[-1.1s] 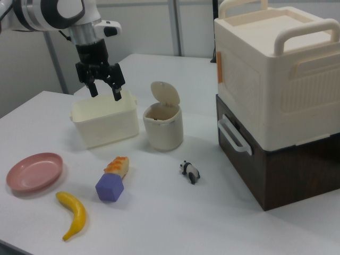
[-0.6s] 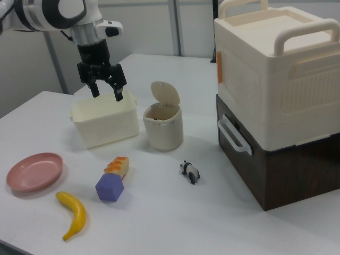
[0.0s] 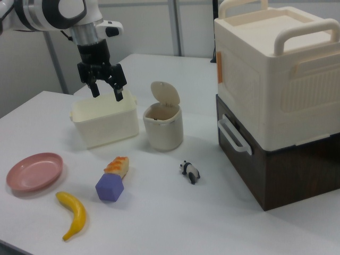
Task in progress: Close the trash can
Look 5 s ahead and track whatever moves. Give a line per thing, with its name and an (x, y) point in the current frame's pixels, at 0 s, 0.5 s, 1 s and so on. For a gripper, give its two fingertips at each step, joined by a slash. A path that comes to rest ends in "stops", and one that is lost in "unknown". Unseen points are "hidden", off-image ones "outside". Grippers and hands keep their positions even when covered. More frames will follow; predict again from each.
beige trash can lid: (165, 94) (165, 94) (165, 94) (165, 94) (165, 94) (165, 94) (165, 94) (165, 94) (165, 95) (164, 97) (163, 103)
gripper: (121, 100)/(100, 97) (120, 101)/(101, 98) (112, 103)/(110, 102) (112, 103)/(111, 103) (132, 92)/(132, 92) (155, 71)/(155, 71) (164, 63)/(164, 63) (167, 74)/(167, 74) (168, 75)/(167, 75) (168, 82)/(168, 82) (162, 100)/(162, 100)

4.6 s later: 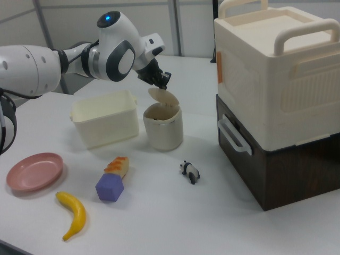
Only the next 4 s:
beige trash can lid: (164, 97) (163, 105) (162, 110) stops
gripper: (166, 90)/(166, 90) (162, 104)/(161, 104) (161, 115)/(161, 115) (160, 115)/(160, 115) (143, 105)/(143, 105) (118, 99)/(117, 99) (111, 101)/(94, 100) (115, 100)/(91, 98) (119, 97)/(97, 94)

